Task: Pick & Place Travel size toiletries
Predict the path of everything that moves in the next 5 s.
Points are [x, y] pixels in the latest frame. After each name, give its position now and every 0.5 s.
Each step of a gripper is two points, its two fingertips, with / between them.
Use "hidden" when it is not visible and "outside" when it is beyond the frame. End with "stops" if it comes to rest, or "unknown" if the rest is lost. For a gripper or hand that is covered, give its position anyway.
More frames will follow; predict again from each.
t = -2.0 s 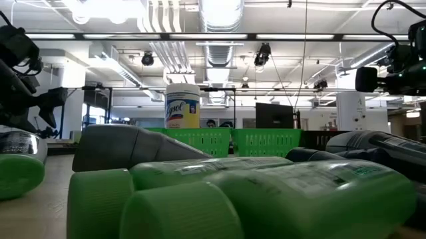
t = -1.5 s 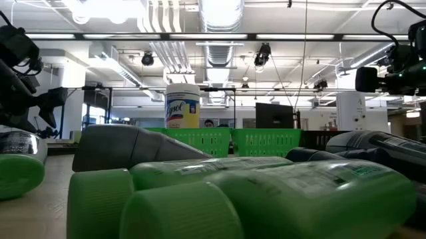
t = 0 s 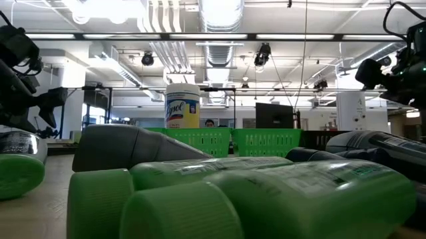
robot's right gripper: [362, 88]/[379, 96] [361, 88]/[381, 97] [360, 87]/[382, 98] [360, 87]/[382, 98] [361, 88]/[381, 97] [359, 81]/[373, 94] [328, 54]/[327, 72] [353, 87]/[368, 105] [380, 52]/[403, 79] outside outside

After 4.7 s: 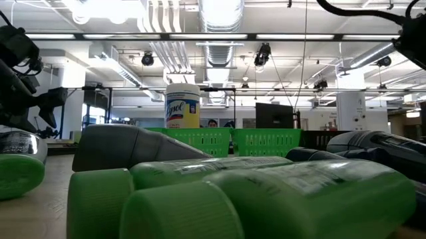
dark gray bottle: hidden hidden hidden hidden hidden hidden [372, 73] [295, 87] [266, 105] hidden hidden
robot's right gripper: outside outside outside outside outside outside [383, 107]/[420, 125] [259, 74]/[275, 89] [240, 121]/[259, 132] [235, 104]/[264, 120] [315, 91]/[349, 105]

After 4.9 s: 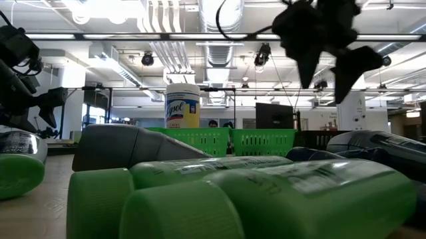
dark gray bottle: [385, 154] [385, 154] [385, 154] [388, 150] [365, 125] [271, 88] [265, 120] hidden hidden hidden hidden
navy DSC tube: [349, 161] [349, 161] [348, 161] [345, 161] [343, 161] [342, 161] [342, 161] [342, 161] [342, 161] [337, 159] [331, 158]
navy tube with white text: [359, 181] [359, 181] [358, 180] [355, 180] [355, 180] [355, 180] [355, 180] [355, 180] [355, 180] [355, 177] [355, 173]
green shampoo bottle: [274, 206] [274, 206] [274, 206] [274, 206] [274, 206] [274, 206] [274, 206] [274, 206] [274, 206] [267, 206] [259, 207]
green shampoo bottle: [181, 191] [181, 191] [181, 191] [179, 191] [178, 191] [178, 191] [178, 191] [178, 191] [178, 191] [160, 193] [137, 196]
robot's right gripper: [305, 89]/[337, 104] [328, 106]/[369, 122] [358, 134]/[398, 149] [350, 179]/[398, 186] [318, 125]/[347, 136] [249, 96]/[266, 103] [248, 123]/[267, 128] [242, 112]/[269, 121] [238, 72]/[264, 91] [288, 90]/[319, 110] [340, 135]/[372, 156]

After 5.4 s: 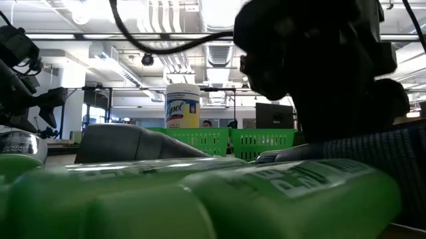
navy DSC tube: [326, 157] [326, 154] [307, 127] [284, 93] [271, 71] [267, 63] [265, 64] [263, 66] [259, 68] [256, 62] [250, 36]
robot's left gripper: [31, 132]/[52, 129] [31, 132]/[52, 129] [31, 132]/[52, 129] [31, 132]/[51, 129] [31, 132]/[51, 129] [30, 128]/[50, 125] [48, 131]/[63, 119] [84, 62]/[93, 50] [130, 71]/[138, 62] [159, 14]/[164, 15] [181, 11]/[175, 20]
robot's right gripper: [327, 178]/[353, 185] [333, 174]/[351, 178] [349, 184]/[358, 185] [318, 114]/[325, 119] [278, 64]/[287, 73] [274, 64]/[285, 73] [273, 65]/[283, 73] [271, 67]/[281, 75] [266, 70]/[275, 77] [268, 64]/[276, 73] [265, 28]/[273, 43]

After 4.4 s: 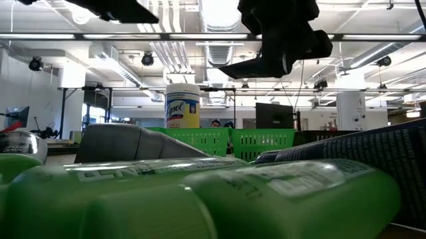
navy DSC tube: [258, 67] [251, 41] [252, 28] [255, 23] [258, 19] [259, 18] [257, 24] [236, 50] [178, 78] [140, 99] hidden
robot's left gripper: [151, 19]/[158, 21] [177, 13]/[174, 19] [199, 7]/[194, 17] [206, 16]/[200, 29] [222, 20]/[214, 37] [225, 24]/[222, 31] [226, 23]/[226, 25] [214, 53]/[214, 53] [153, 73]/[153, 73] [124, 91]/[124, 90] [125, 116]/[126, 115]
robot's right gripper: [267, 67]/[276, 75] [268, 36]/[275, 50] [269, 17]/[276, 35] [274, 11]/[280, 30] [277, 6]/[282, 25] [279, 4]/[283, 24] [278, 2]/[283, 24] [268, 4]/[280, 44] [275, 13]/[294, 39] [274, 26]/[292, 45] [274, 28]/[290, 44]

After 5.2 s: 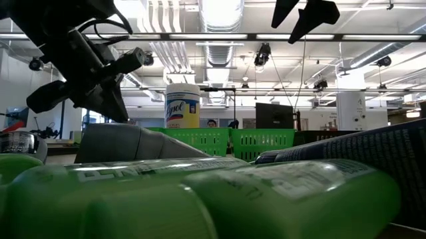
navy tube with white text: [354, 170] [354, 170] [354, 170] [354, 170] [354, 170] [359, 174] [362, 181] [278, 86] hidden hidden hidden
robot's left gripper: [123, 120]/[128, 118] [133, 90]/[137, 84] [125, 66]/[119, 59] [85, 70]/[70, 64] [49, 72]/[29, 63] [53, 72]/[34, 63] [54, 77]/[36, 70] [76, 35]/[57, 26] outside outside outside
robot's right gripper: [274, 28]/[290, 43] [287, 24]/[303, 48] [394, 1]/[379, 52] [298, 38]/[350, 101] [249, 120]/[318, 145] [272, 175]/[313, 177] [298, 195]/[318, 193] [241, 66]/[261, 75] outside outside outside

